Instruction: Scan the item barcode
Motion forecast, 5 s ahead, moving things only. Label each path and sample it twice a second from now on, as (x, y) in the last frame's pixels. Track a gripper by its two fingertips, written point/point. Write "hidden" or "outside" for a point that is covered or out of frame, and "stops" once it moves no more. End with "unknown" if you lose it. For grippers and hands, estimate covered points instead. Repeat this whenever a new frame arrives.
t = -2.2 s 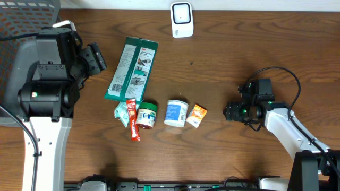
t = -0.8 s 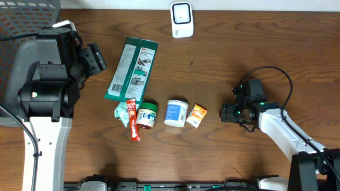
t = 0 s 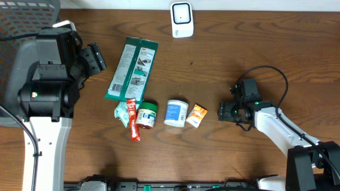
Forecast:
robot's right gripper: (219, 113)/(236, 115) (221, 111)/(240, 113) (222, 103)/(245, 107) (229, 104)/(252, 109) (225, 110)/(246, 115) (200, 111)/(219, 114) (198, 113)/(212, 118) (200, 111)/(213, 115) (202, 109)/(216, 113) (201, 109)/(216, 113) (200, 106)/(215, 110)

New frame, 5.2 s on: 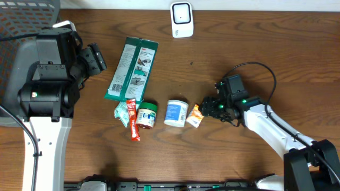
small orange and white packet: (195, 116) (206, 114) (215, 112) (215, 112) (215, 112) (215, 112) (214, 112) (213, 106) (209, 83) (215, 88) (216, 88)
robot's left gripper: (73, 45)/(100, 39) (73, 45)/(100, 39) (73, 45)/(100, 39) (73, 39)/(100, 33) (181, 72)/(194, 76) (214, 101)/(226, 105) (217, 106)/(225, 109) (218, 100)/(219, 100) (209, 75)/(210, 75) (216, 82)/(217, 82) (216, 82)/(217, 82)
robot's right gripper: (199, 108)/(214, 112) (196, 115)/(207, 117) (214, 108)/(227, 111) (226, 98)/(242, 102) (243, 96)/(259, 103) (245, 97)/(261, 103) (245, 97)/(261, 103) (239, 96)/(256, 102) (237, 84)/(238, 84) (227, 86)/(225, 83) (221, 86)/(220, 84)

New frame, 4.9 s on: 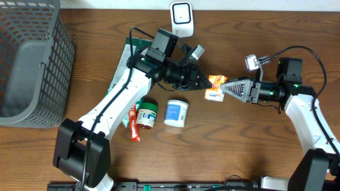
small orange and white packet: (216, 88) (216, 88) (216, 88) (219, 92) (221, 97) (219, 102) (219, 102) (219, 102) (219, 102) hidden (216, 91)
robot's left gripper: (216, 82)/(217, 82) (216, 82)/(217, 82) (211, 79)/(218, 80) (176, 77)/(189, 77) (164, 77)/(177, 78) stops
robot's right gripper: (221, 86)/(220, 84) (221, 86)/(220, 83) (217, 86)/(217, 85) (220, 99)/(222, 99) (221, 95)/(225, 95) (208, 99)/(225, 99) (208, 100)/(224, 99) (209, 102)/(223, 101) (209, 101)/(221, 100) (215, 103)/(217, 103) (215, 90)/(215, 90)

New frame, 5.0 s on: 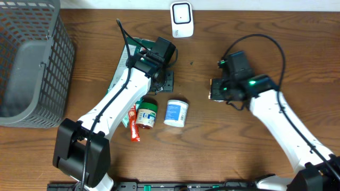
small orange and white packet: (216, 90) (215, 96) (214, 102) (213, 106) stops
robot's left gripper: (163, 78)/(176, 79) (163, 78)/(176, 79) (163, 78)/(176, 79) (163, 78)/(176, 79) (163, 78)/(176, 79) (167, 69)/(182, 70) (172, 73)/(189, 77) (169, 73)/(188, 77) (191, 75)/(209, 79) (217, 94)/(233, 101) (214, 97)/(226, 102)
robot's right gripper: (215, 90)/(215, 90) (220, 95)/(220, 95) (218, 105)/(218, 105) (216, 108)/(217, 109) (214, 108)/(219, 110) (228, 91)/(239, 96) (247, 91)/(269, 102) stops

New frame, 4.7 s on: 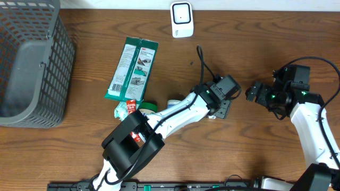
small orange and white packet: (213, 107) (210, 107) (200, 107) (196, 108) (198, 108) (214, 94) (223, 36) hidden (181, 14) (183, 10) (184, 8)
robot's left gripper: (218, 99)/(233, 106) (206, 92)/(218, 97) (205, 82)/(218, 86) (128, 42)/(146, 39) (118, 47)/(136, 45) (96, 31)/(115, 26) (35, 37)/(55, 25) (35, 47)/(61, 32) stops
robot's right gripper: (248, 92)/(270, 102) (247, 92)/(268, 102) (240, 91)/(259, 102) (202, 101)/(215, 100) (198, 109)/(201, 109) (217, 97)/(217, 97) (234, 46)/(234, 46) outside (180, 10)/(180, 10) (187, 9)/(187, 9) (187, 9)/(187, 9)

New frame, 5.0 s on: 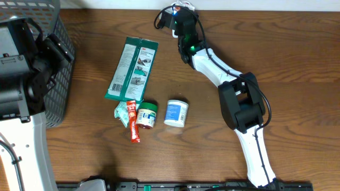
small orange and white packet: (184, 8) (183, 12) (181, 4) (232, 38) (283, 71) (306, 90) (317, 98) stops
robot's right gripper: (187, 9)/(187, 9) (187, 13)/(187, 13) (188, 6)/(188, 6) (240, 3)/(240, 3) (294, 70)/(294, 70) (302, 80)/(321, 95) (317, 70)/(337, 87) (271, 70)/(272, 71) (186, 83)/(209, 84) (154, 105)/(175, 101) (157, 114)/(165, 112)

